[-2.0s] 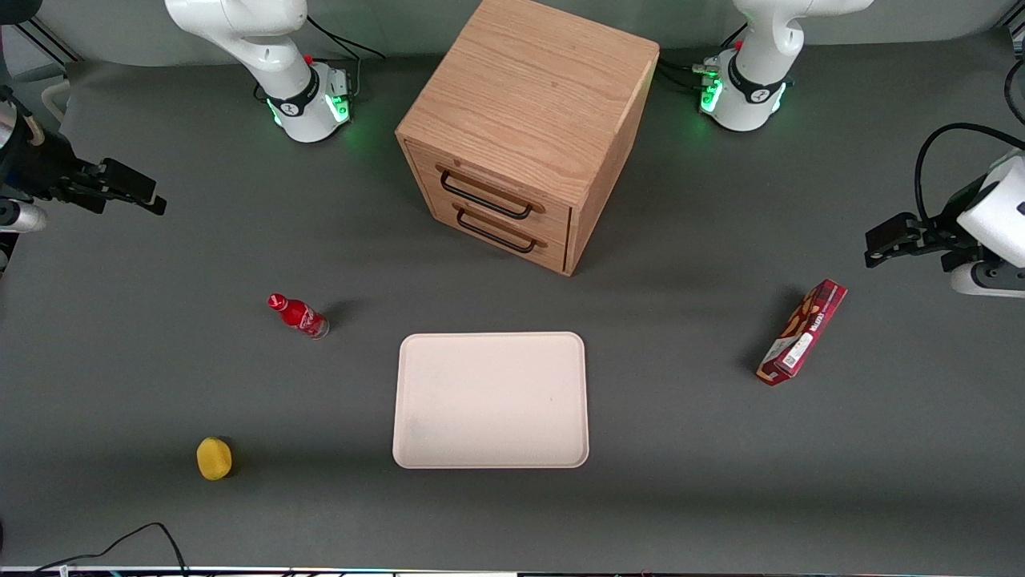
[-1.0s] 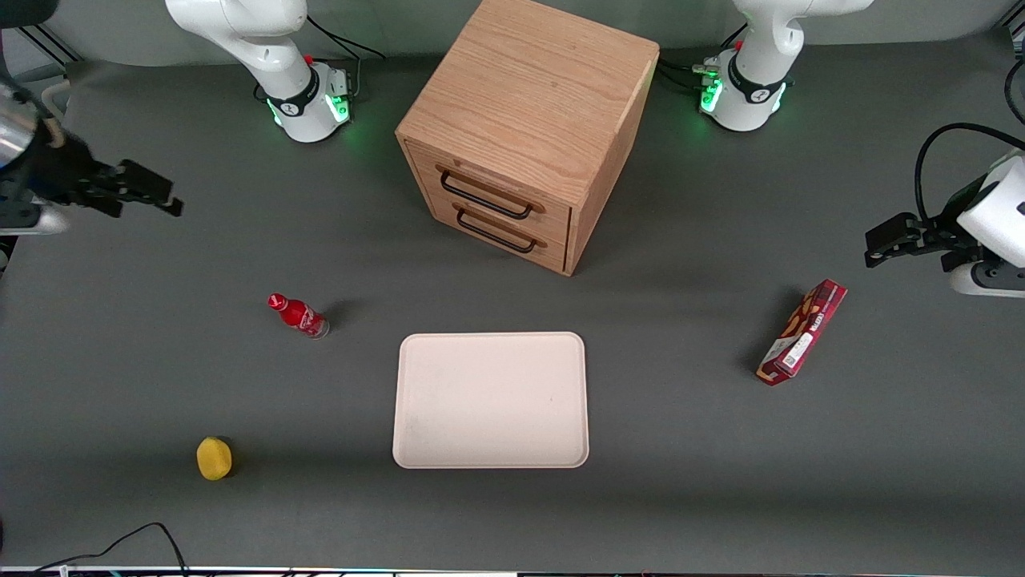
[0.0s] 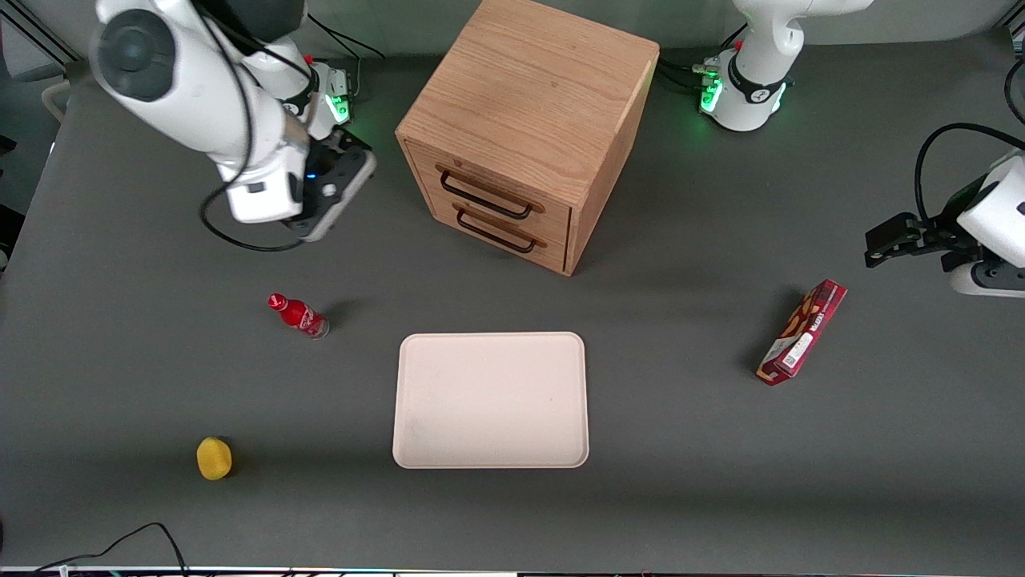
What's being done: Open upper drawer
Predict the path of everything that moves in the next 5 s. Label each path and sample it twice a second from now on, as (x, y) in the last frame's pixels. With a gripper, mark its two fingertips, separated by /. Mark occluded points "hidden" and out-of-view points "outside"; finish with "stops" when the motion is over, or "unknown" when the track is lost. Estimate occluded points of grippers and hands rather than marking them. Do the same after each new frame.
gripper: (329, 223)/(366, 176) (403, 233)/(427, 182) (436, 233)/(455, 182) (454, 229)/(471, 179) (453, 235)/(471, 186) (458, 236)/(479, 189) (465, 232)/(485, 186) (467, 236)/(488, 190) (469, 239)/(490, 193) (470, 241)/(491, 195) (469, 247)/(490, 203)

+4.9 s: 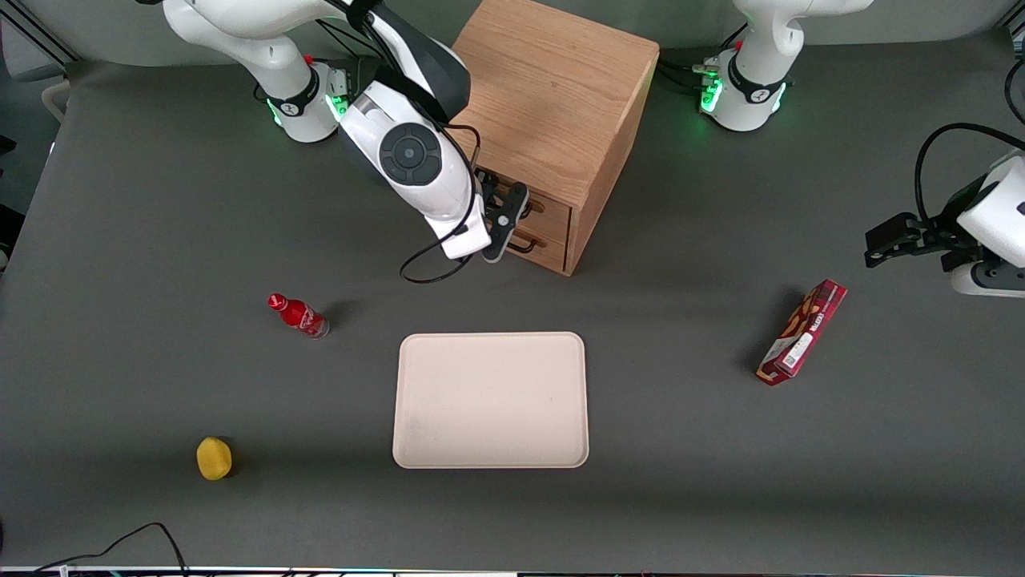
wooden upper drawer with black handle: (516, 143) (516, 143) (515, 144) (510, 153) (501, 170) (492, 186) (484, 200) (478, 210) (473, 220) (466, 231) (459, 243)
gripper: (470, 247)/(490, 203) (469, 247)/(490, 203) (468, 250)/(489, 206) (456, 267)/(479, 224) (448, 287)/(472, 243) (441, 302)/(464, 258) (429, 318)/(451, 273) (423, 331)/(443, 285) (415, 345)/(436, 298) (405, 355)/(427, 308) (387, 366)/(410, 319)

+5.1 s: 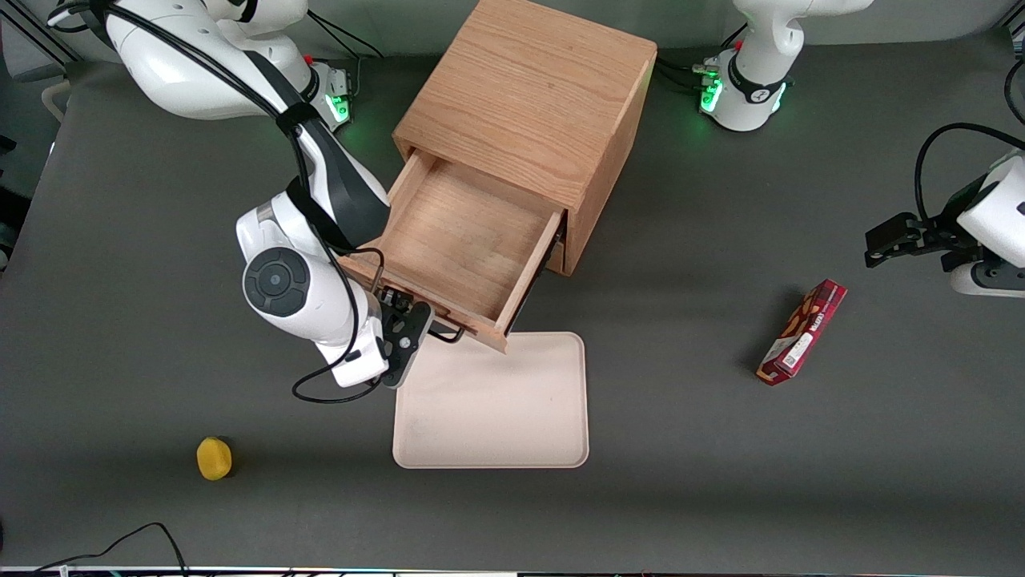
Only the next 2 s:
gripper: (385, 368)/(408, 320) (375, 365)/(397, 316) (362, 355)/(387, 303) (301, 301)/(338, 250) (176, 234)/(232, 198)

